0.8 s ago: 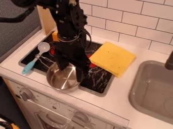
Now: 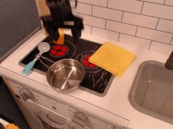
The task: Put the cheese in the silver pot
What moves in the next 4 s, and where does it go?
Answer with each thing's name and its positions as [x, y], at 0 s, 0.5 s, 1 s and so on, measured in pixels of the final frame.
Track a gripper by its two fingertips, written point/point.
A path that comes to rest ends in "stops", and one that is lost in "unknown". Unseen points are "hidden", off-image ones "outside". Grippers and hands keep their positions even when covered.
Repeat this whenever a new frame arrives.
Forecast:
yellow-orange cheese wedge: [59, 36] [59, 36] [59, 36] [59, 37] [60, 14] [55, 46] [56, 71] [60, 77] [62, 80]
black robot gripper: [56, 40]/[76, 41] [54, 34]/[72, 35] [53, 33]/[68, 34] [54, 38]/[66, 40] [55, 15]/[68, 17] [51, 47]/[64, 49] [52, 72]/[65, 75] [53, 70]/[70, 74] [53, 69]/[72, 72]

